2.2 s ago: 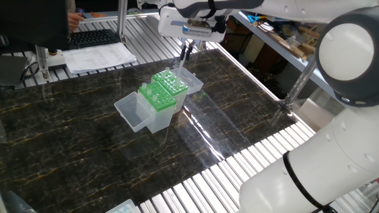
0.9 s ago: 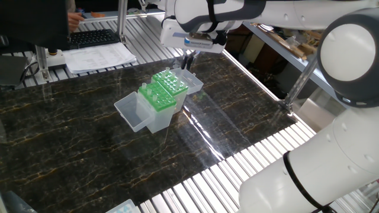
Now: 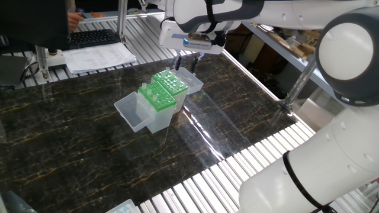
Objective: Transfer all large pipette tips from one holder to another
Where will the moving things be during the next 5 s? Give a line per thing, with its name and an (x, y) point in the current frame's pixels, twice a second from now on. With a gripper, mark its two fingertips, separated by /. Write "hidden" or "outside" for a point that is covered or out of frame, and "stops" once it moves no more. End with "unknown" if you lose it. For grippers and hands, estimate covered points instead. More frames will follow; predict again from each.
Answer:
gripper: (185, 71)/(183, 70) (185, 71)/(183, 70) (195, 72)/(172, 70) (191, 76)/(168, 73) (182, 81)/(158, 78) (178, 86)/(154, 82) (174, 89)/(150, 85) (169, 95)/(145, 91) (167, 97)/(144, 94) (166, 99)/(142, 96) (165, 99)/(142, 97)

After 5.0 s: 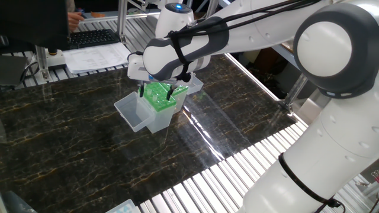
clear pipette tip: (153, 111) (153, 111) (153, 111) (153, 111) (153, 111) (153, 111) (153, 111) (154, 109) (155, 104) (156, 101) (159, 93)
gripper: (165, 99)/(142, 97) (165, 100)/(142, 97) (166, 101)/(142, 99) (166, 101)/(143, 99) (166, 101)/(143, 99) (166, 101)/(143, 99) (160, 101)/(148, 100) (156, 99)/(154, 99) (158, 94)/(156, 94) (160, 88)/(158, 88) (163, 79)/(161, 79)

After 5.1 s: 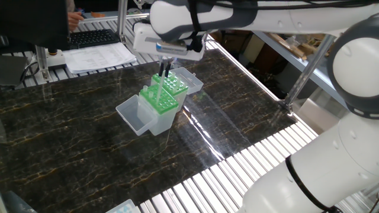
clear pipette tip: (159, 92) (161, 87) (162, 84) (164, 76) (164, 69) (165, 67) (168, 65) (169, 66) (171, 69) (173, 72) (173, 74)
gripper: (164, 77)/(162, 77) (166, 72)/(164, 71) (167, 66)/(165, 66) (168, 62)/(166, 61) (168, 52)/(166, 52) (169, 52)/(167, 52) (172, 50)/(170, 49) (173, 51)/(171, 51) (175, 54)/(173, 54) (177, 56)/(175, 56) (178, 58)/(176, 58)

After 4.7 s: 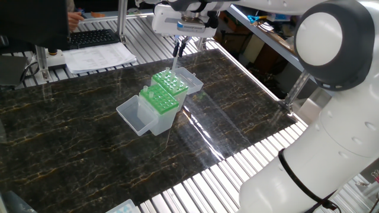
clear pipette tip: (174, 73) (173, 75) (172, 78) (173, 81) (173, 89) (172, 93) stops
gripper: (178, 57)/(176, 57) (178, 58)/(176, 58) (177, 62)/(175, 61) (177, 67)/(175, 67) (177, 67)/(175, 67) (177, 67)/(175, 67) (178, 67)/(174, 67) (184, 70)/(161, 69) (181, 73)/(157, 71) (172, 80)/(148, 77) (168, 84)/(144, 82)

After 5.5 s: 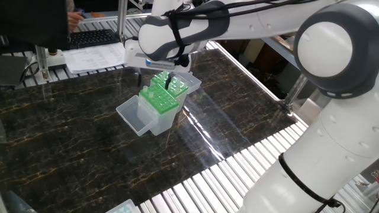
gripper: (164, 88)/(140, 86) (163, 91)/(139, 89) (162, 95)/(139, 93) (162, 97)/(138, 95) (162, 98)/(139, 96) (162, 98)/(139, 96) (162, 98)/(139, 96) (162, 98)/(139, 96) (151, 97)/(150, 97) (154, 95)/(152, 95) (156, 89)/(154, 88)

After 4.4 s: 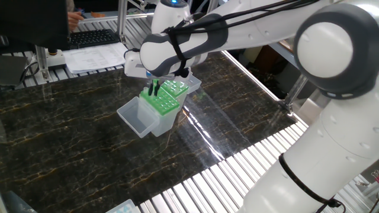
clear pipette tip: (150, 107) (152, 102) (153, 98) (155, 93) (158, 88) (160, 85) (160, 79) (160, 73) (160, 70) (161, 69) (162, 67)
gripper: (153, 96)/(151, 96) (155, 91)/(153, 91) (157, 86)/(155, 86) (160, 79)/(158, 79) (163, 75)/(161, 75) (165, 69)/(163, 69) (167, 64)/(165, 63) (165, 57)/(163, 57) (165, 54)/(163, 54) (165, 52)/(164, 52) (166, 51)/(164, 51)

